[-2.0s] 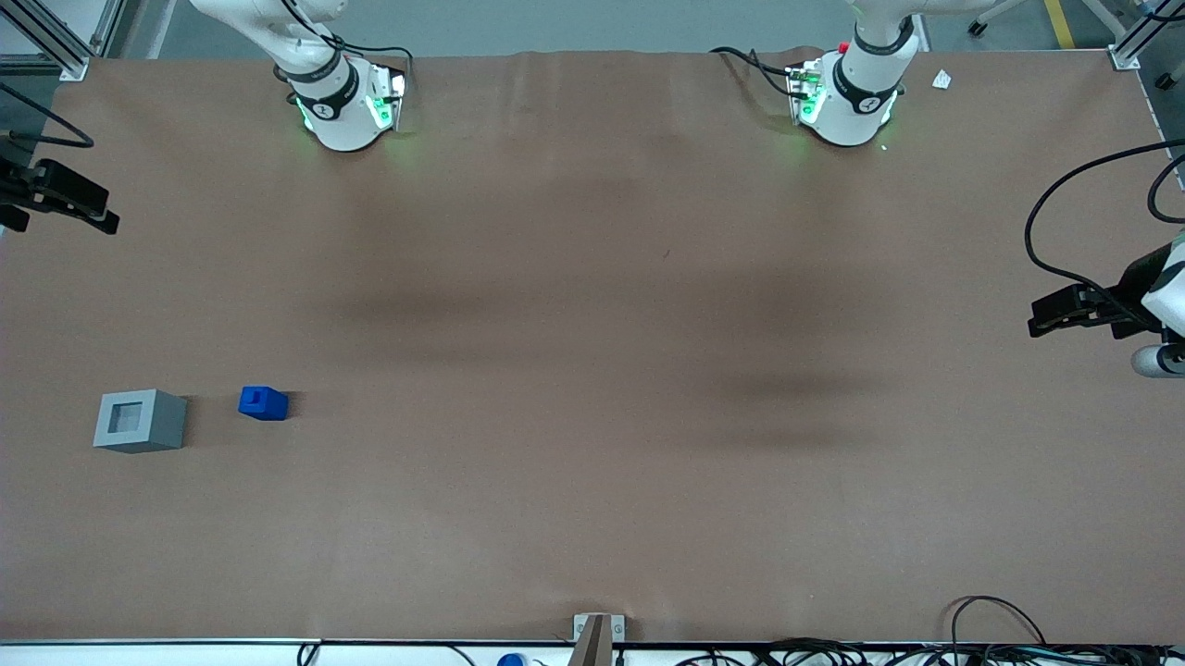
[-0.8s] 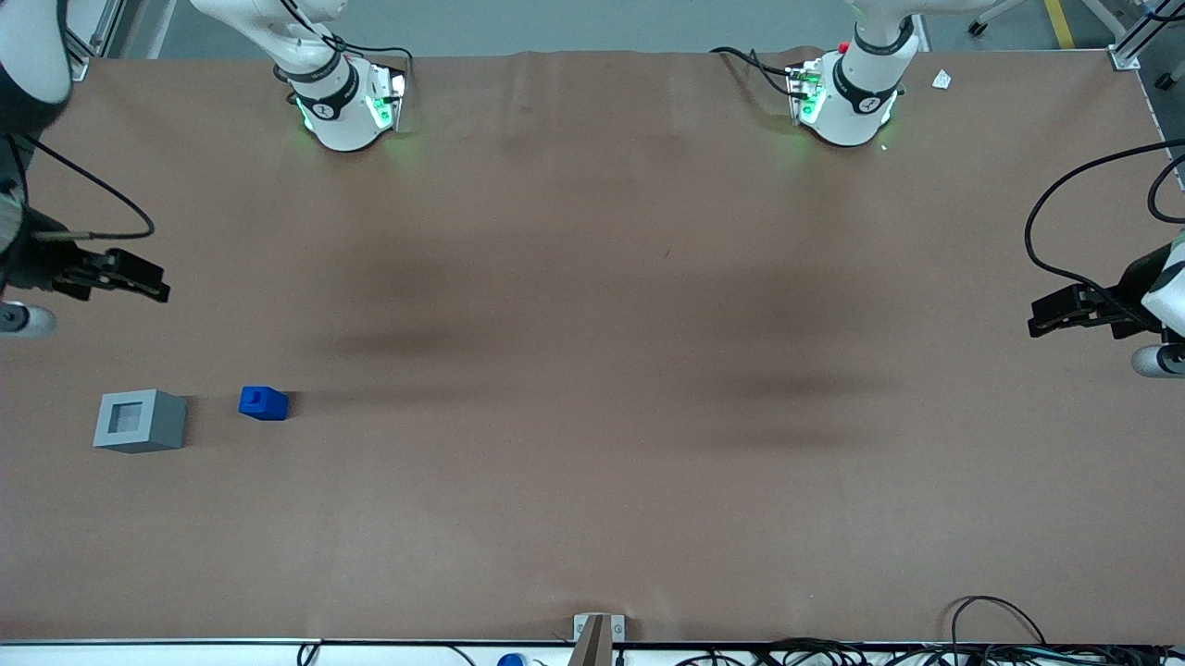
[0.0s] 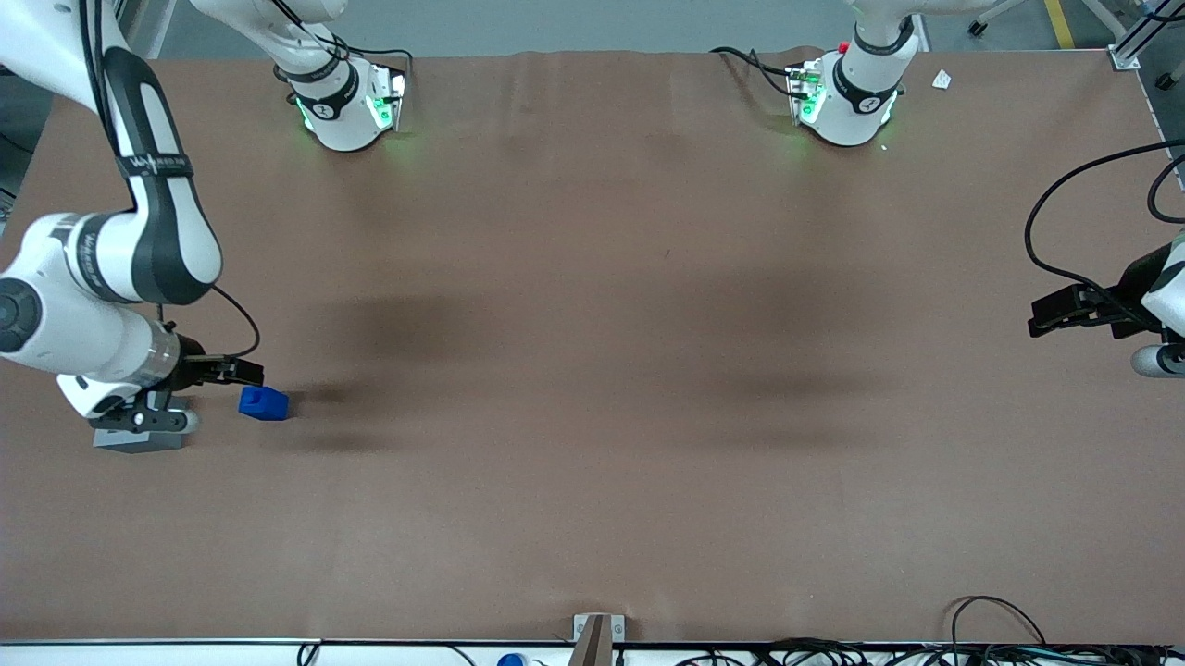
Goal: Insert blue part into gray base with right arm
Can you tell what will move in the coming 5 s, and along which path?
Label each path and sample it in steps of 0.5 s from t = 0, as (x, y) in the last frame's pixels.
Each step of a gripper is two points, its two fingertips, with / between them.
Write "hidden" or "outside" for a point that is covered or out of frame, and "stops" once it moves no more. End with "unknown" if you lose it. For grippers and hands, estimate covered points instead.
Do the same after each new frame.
blue block: (263, 403) (263, 403) (263, 403) (263, 403) (263, 403) (262, 403) (225, 401) (167, 402) (121, 412) (111, 409) (111, 411)
gripper: (205, 380)/(260, 381) (221, 396)/(272, 397) (225, 401)/(274, 401) (230, 404)/(278, 404) (241, 405)/(274, 405) (244, 406)/(270, 406) (206, 403)/(234, 404) (129, 409)/(159, 409) (97, 417)/(128, 415) (88, 414)/(118, 412) (87, 415)/(117, 413)

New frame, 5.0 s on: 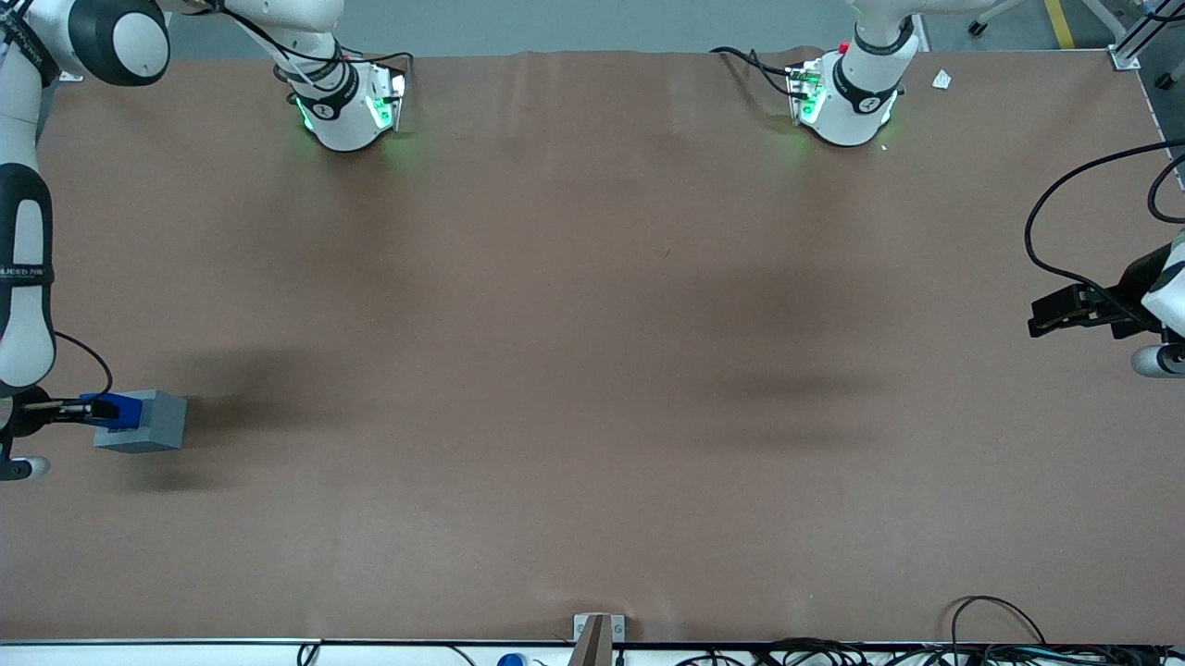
gripper: (87, 415)/(117, 413) (86, 417)/(116, 416) (91, 419)/(121, 418) (92, 422)/(121, 420) (92, 422)/(121, 420) (92, 422)/(121, 421) (81, 428)/(132, 425) (77, 431)/(133, 429) (37, 423)/(107, 416) (31, 394)/(101, 394) (28, 295)/(106, 299)

